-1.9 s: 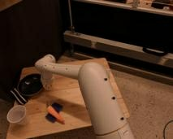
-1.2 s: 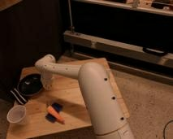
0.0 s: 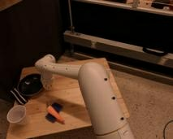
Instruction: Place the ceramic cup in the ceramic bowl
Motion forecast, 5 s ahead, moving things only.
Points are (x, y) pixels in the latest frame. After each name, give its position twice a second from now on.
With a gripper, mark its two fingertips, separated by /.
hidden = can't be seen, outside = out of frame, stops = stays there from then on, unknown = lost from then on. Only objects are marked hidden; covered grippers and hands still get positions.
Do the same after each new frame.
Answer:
robot's right gripper: (48, 90)/(47, 90) (49, 90)/(47, 90) (46, 90)/(44, 90) (34, 97)/(32, 97) (29, 106)/(26, 107) (40, 96)/(22, 100) (42, 96)/(16, 102) (41, 103)/(16, 110) (41, 106)/(15, 115) (40, 105)/(15, 113) (35, 108)/(23, 111)

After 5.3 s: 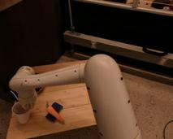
translucent white cup: (22, 112) (21, 108) (20, 95) (19, 71) (17, 57) (23, 59) (30, 66) (33, 73) (30, 78) (30, 80) (31, 82)
robot's right gripper: (31, 109)/(27, 110) (29, 106)/(28, 107) (27, 92)/(25, 93) (29, 68)/(27, 68) (25, 53)/(23, 53) (31, 58)/(30, 58) (38, 66)/(36, 66) (38, 71)/(37, 71) (38, 76)/(30, 80) (44, 75)/(28, 82) (36, 77)/(20, 86)

